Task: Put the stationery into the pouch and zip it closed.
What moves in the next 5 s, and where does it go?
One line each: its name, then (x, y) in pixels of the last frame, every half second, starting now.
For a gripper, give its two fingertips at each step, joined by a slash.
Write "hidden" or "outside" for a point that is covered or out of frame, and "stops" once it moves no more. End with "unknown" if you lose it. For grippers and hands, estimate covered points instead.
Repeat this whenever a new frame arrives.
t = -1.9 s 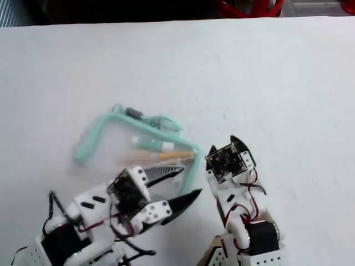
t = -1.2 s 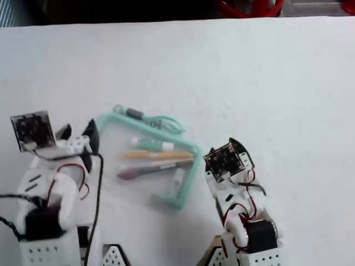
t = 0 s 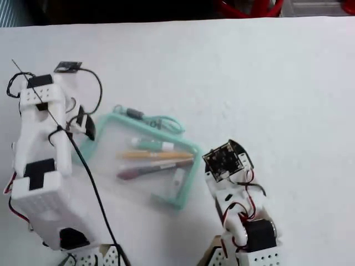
clear pouch with teal zipper: (141, 159) (143, 161) (148, 163) (151, 163) (158, 163) (160, 157) stops
left gripper: (69, 140)/(93, 141) (79, 154)/(101, 156) (85, 164)/(106, 169) (89, 167)/(103, 172) (99, 157)/(103, 160) (110, 131)/(115, 134) (106, 120)/(114, 123) (88, 119)/(103, 122) (80, 125)/(100, 129) (92, 135)/(114, 140) (104, 146)/(127, 152)

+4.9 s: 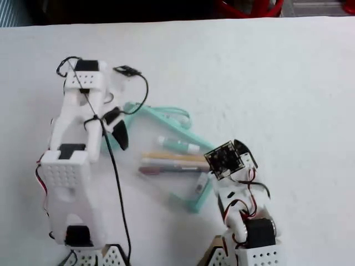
clear pouch with teal zipper: (160, 158) (168, 161) (169, 163) (172, 145) (161, 126) (155, 124) (154, 124) (154, 124) (154, 124) (154, 124) (157, 131)
left gripper: (101, 144)/(125, 150) (114, 152)/(136, 160) (116, 149)/(121, 150) (124, 124)/(128, 127) (129, 102)/(134, 106) (115, 93)/(125, 96) (89, 84)/(116, 81) (94, 77)/(116, 75) (101, 83)/(121, 79) (108, 87)/(120, 84) (116, 93)/(122, 93)

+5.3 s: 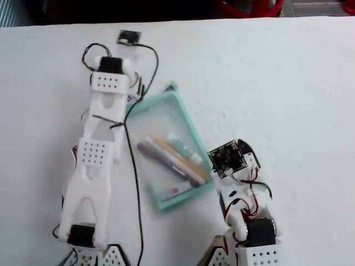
clear pouch with teal zipper: (168, 151) (171, 154) (174, 159) (178, 164) (182, 167) (185, 169) (187, 169) (189, 169) (190, 171) (190, 175) (189, 143)
left gripper: (128, 108)/(133, 108) (128, 110)/(133, 110) (130, 115)/(135, 115) (135, 119)/(140, 119) (144, 120)/(149, 121) (155, 119)/(160, 120) (161, 117)/(166, 118) (166, 115)/(171, 116) (170, 119)/(175, 120) (172, 123)/(177, 124) (173, 95)/(178, 97)
right gripper: (223, 148)/(239, 139) (206, 178)/(216, 169) (189, 198)/(196, 186) (184, 203)/(189, 190) (184, 199)/(191, 187) (185, 194)/(192, 183) (207, 166)/(216, 158) (236, 147)/(246, 143) (242, 147)/(252, 143) stops

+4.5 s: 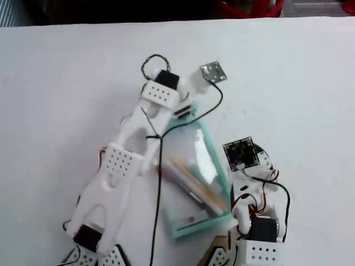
clear pouch with teal zipper: (190, 175) (189, 143) (196, 109) (223, 75) (199, 81) (187, 86) (188, 86) (189, 86) (182, 86) (179, 87) (174, 87)
left gripper: (172, 123)/(177, 124) (173, 95)/(178, 97) (177, 72)/(182, 74) (188, 66)/(193, 68) (169, 65)/(174, 67) (157, 67)/(162, 69) (157, 70)/(162, 72) (156, 70)/(161, 72) (156, 70)/(161, 72) (163, 76)/(168, 78) (157, 104)/(162, 106)
right gripper: (242, 147)/(252, 143) (244, 145)/(253, 142) (246, 141)/(254, 139) (248, 131)/(255, 130) (244, 130)/(268, 127) (214, 137)/(257, 125) (202, 120)/(251, 108) (198, 105)/(244, 93) (185, 104)/(210, 94) (179, 101)/(199, 95) (179, 103)/(198, 98)

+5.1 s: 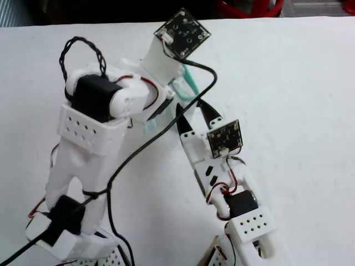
clear pouch with teal zipper: (173, 88) (173, 86) (172, 85) (172, 85) (176, 86) (182, 88) (185, 94) (188, 100) stops
left gripper: (155, 110)/(160, 112) (159, 132)/(163, 134) (158, 141)/(163, 144) (156, 140)/(160, 142) (159, 155)/(166, 160) (161, 156)/(172, 167) (163, 130)/(178, 140) (165, 105)/(184, 114) (166, 88)/(185, 94) (174, 82)/(189, 89) (181, 80)/(185, 83)
right gripper: (179, 103)/(197, 99) (178, 104)/(196, 99) (177, 104)/(196, 100) (176, 104)/(195, 101) (179, 100)/(198, 98) (184, 92)/(203, 92) (186, 96)/(205, 95) (188, 100)/(207, 99) stops

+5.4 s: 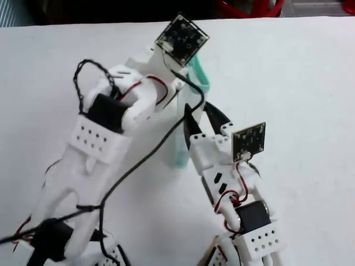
clear pouch with teal zipper: (187, 99) (187, 92) (190, 93) (185, 85) (180, 78) (179, 77) (159, 93) (140, 109) stops
left gripper: (175, 81)/(180, 84) (177, 117)/(181, 120) (178, 139)/(182, 141) (175, 146)/(178, 149) (171, 153)/(174, 156) (176, 147)/(179, 150) (166, 133)/(170, 137) (154, 121)/(159, 124) (155, 119)/(159, 122) (155, 117)/(160, 120) (155, 115)/(160, 119)
right gripper: (186, 103)/(205, 101) (184, 110)/(201, 108) (187, 110)/(204, 106) (189, 107)/(206, 103) (191, 105)/(208, 99) (187, 108)/(203, 102) (192, 120)/(213, 108) (195, 130)/(223, 113) (185, 126)/(216, 107) (175, 123)/(209, 102) (169, 120)/(205, 98)

